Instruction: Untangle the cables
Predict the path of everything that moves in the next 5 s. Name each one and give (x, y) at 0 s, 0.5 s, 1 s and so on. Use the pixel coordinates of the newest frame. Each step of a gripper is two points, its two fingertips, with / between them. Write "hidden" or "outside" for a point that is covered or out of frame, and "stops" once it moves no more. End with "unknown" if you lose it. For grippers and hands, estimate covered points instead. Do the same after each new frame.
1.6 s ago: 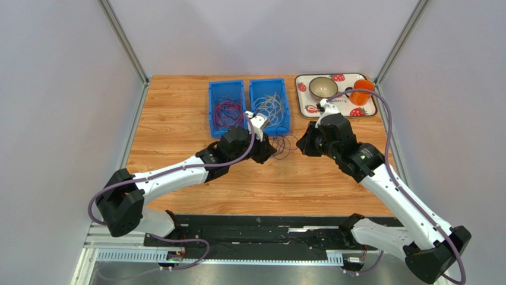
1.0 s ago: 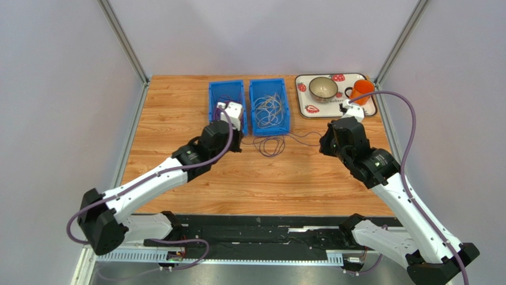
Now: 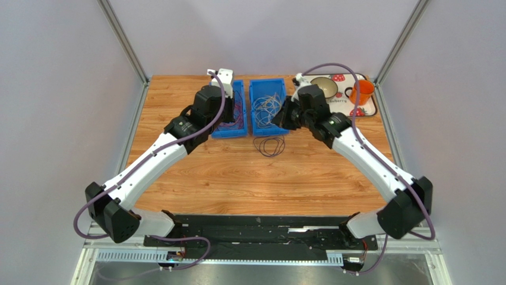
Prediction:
dark blue cable: (270, 146) (270, 146) (270, 146) (270, 146) (270, 146) (270, 146) (270, 146) (270, 146) (270, 146) (271, 150) (274, 157)
dark purple cable: (255, 119) (240, 112) (230, 110) (228, 115) stops
robot's left gripper: (232, 106)/(232, 106) (221, 97)/(221, 97) (219, 100)/(219, 100) (217, 97)/(225, 97) (215, 103)/(224, 102) (231, 137)/(239, 138) (246, 145)/(254, 145) (252, 149)/(259, 148) (254, 148)/(259, 147) (259, 149)/(259, 149) (264, 146)/(264, 146)
robot's right gripper: (273, 121)/(273, 121) (244, 105)/(244, 105) (233, 100)/(234, 101) (229, 103)/(240, 104) (253, 115)/(264, 116) (280, 142)/(292, 142) (285, 150)/(296, 151) (286, 150)/(297, 151) (287, 150)/(297, 150) (286, 150)/(297, 151) (283, 158)/(293, 159)

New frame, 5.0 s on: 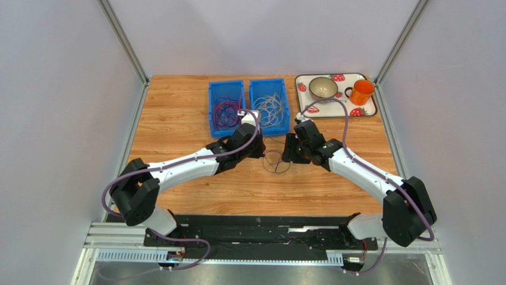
dark blue cable: (274, 157) (273, 159) (272, 160) (264, 155) (248, 145) (243, 134) (213, 118) (182, 110) (200, 102) (212, 91) (223, 91)
robot's left gripper: (264, 146)/(264, 146) (263, 148)/(263, 148) (263, 149)/(263, 149) (251, 145)/(251, 145) (218, 134)/(218, 134) (208, 109)/(208, 109) (181, 85)/(181, 85) (158, 83)/(158, 83) (181, 74)/(181, 74) (199, 62)/(199, 62) (213, 64)/(213, 64)
robot's right gripper: (283, 158)/(293, 159) (279, 160)/(289, 161) (280, 161)/(280, 161) (298, 146)/(298, 147) (319, 133)/(320, 133) (304, 140)/(319, 145) (302, 152)/(319, 158) (308, 151)/(323, 160) (304, 156)/(319, 165) stops

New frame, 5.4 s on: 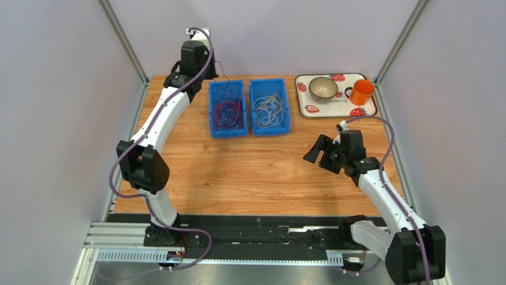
dark blue cable: (225, 93) (228, 99) (229, 103) (230, 106) (230, 107) (229, 108) (228, 111) stops
robot's left gripper: (213, 67)/(213, 67) (218, 78)/(218, 78) (211, 81)/(226, 81) (201, 91)/(217, 90) (229, 90)/(241, 91) (244, 87)/(250, 88) (235, 96)/(235, 96) (227, 107)/(227, 107) (223, 110)/(230, 110) (208, 104)/(219, 103) (193, 136)/(204, 135)
robot's right gripper: (304, 157)/(319, 164) (304, 158)/(319, 165) (302, 158)/(317, 165) (297, 161)/(312, 167) (290, 166)/(305, 171) (290, 166)/(306, 171) (290, 167)/(306, 171) (289, 168)/(305, 172) (288, 168)/(304, 172) (290, 166)/(306, 170) (297, 150)/(319, 154)

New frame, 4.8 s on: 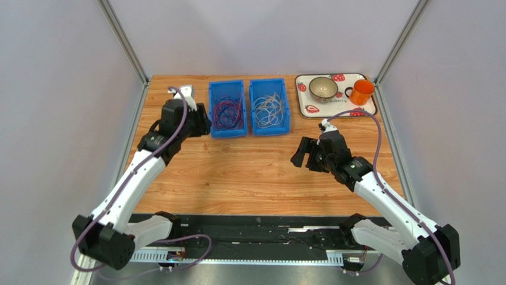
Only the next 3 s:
robot's left gripper: (199, 124)/(211, 123) (187, 152)/(204, 152) (187, 157)/(205, 159) stops
robot's right gripper: (292, 160)/(310, 163) (308, 139)/(331, 144) (337, 136)/(360, 146) (339, 140)/(361, 148) (334, 138)/(356, 143) (330, 139)/(352, 143) (330, 139)/(352, 143)

